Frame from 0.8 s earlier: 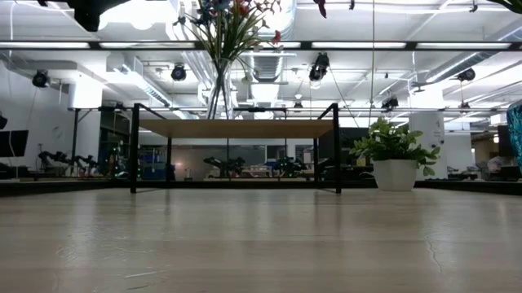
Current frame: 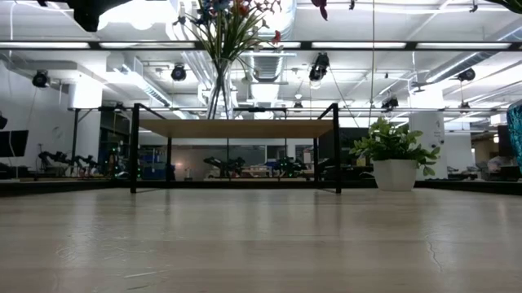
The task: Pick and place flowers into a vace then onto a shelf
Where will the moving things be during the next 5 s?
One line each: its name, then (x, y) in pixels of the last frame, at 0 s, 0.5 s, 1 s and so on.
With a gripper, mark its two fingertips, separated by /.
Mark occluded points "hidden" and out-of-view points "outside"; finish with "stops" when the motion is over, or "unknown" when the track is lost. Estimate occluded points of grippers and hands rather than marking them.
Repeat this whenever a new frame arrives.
blue glass vase: (520, 133) (520, 133) (520, 133) (520, 133) (470, 80) (400, 23) (334, 14) (299, 55) (292, 88) (293, 94) (295, 94)
purple and white flower bouquet: (473, 0) (473, 0) (473, 0) (471, 1) hidden hidden hidden (294, 11) (286, 31) (289, 36) (291, 37)
robot's right gripper: outside outside outside outside (504, 51)/(495, 63) outside outside (286, 27)/(292, 32) (283, 65)/(289, 69) (286, 75)/(291, 79) (290, 69)/(299, 76)

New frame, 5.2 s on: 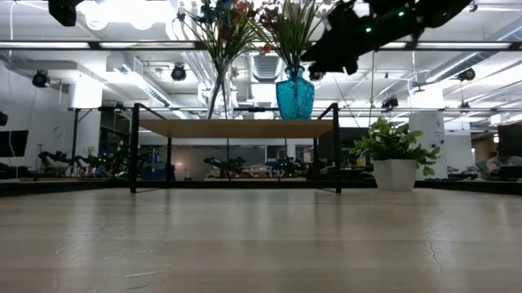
robot's left gripper: outside outside outside (128, 14)/(126, 7) (141, 52)/(140, 49) (139, 62)/(139, 62) (139, 71)/(139, 71) stops
robot's right gripper: (298, 59)/(306, 69) (357, 29)/(348, 43) (388, 62)/(385, 65) (399, 67)/(399, 67) (399, 69)/(399, 69) (398, 80)/(398, 80) (399, 89)/(399, 89) (399, 93)/(398, 93) stops

